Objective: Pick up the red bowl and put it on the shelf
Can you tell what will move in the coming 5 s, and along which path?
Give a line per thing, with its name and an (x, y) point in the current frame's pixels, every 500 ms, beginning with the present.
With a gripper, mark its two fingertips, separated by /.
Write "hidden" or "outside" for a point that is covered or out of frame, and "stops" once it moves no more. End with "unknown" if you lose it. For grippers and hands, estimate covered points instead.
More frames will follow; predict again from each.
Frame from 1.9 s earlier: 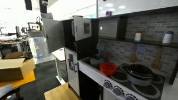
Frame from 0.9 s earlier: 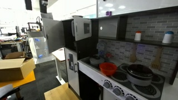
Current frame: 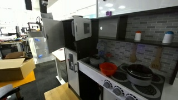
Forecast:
black robot gripper: (29, 10)/(44, 13) (42, 19)/(55, 24) (55, 27)/(66, 34) (69, 38)/(78, 47) (87, 54)/(90, 61) (95, 59)/(97, 65) (96, 59)/(98, 66) (106, 68)/(108, 76) (109, 64)/(110, 72) (111, 68)/(113, 76) (112, 71)/(113, 73)

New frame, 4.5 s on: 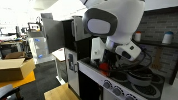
red bowl: (108, 69) (108, 68) (110, 66) (113, 65) (114, 62) (113, 49) (116, 37) (125, 32) (135, 34) (139, 33) (139, 33)
black robot gripper: (110, 68)/(113, 76) (112, 70)/(113, 73) (114, 69)/(114, 71) (116, 66)/(116, 68) (117, 63)/(117, 64) (115, 50)/(115, 52) (118, 38)/(118, 40) (127, 32)/(128, 33) (138, 33)/(139, 35) (143, 33)/(144, 35) (143, 33)/(144, 34)

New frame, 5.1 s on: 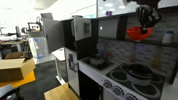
red bowl: (139, 33) (139, 33) (137, 32) (143, 33) (151, 36) (154, 35) (154, 36) stops
black robot gripper: (143, 33)/(144, 34) (142, 33)/(143, 34) (140, 32)/(141, 33) (146, 32)/(147, 34) (155, 35)/(156, 37) (158, 34)/(159, 36) (157, 35)/(158, 37) (156, 34)/(160, 38) (159, 31)/(167, 41) (157, 30)/(164, 40) (150, 30)/(154, 37)

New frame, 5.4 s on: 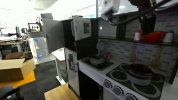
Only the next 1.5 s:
black robot gripper: (144, 30)/(146, 35) (113, 30)/(117, 31) (89, 30)/(97, 29) (80, 31)/(94, 28)

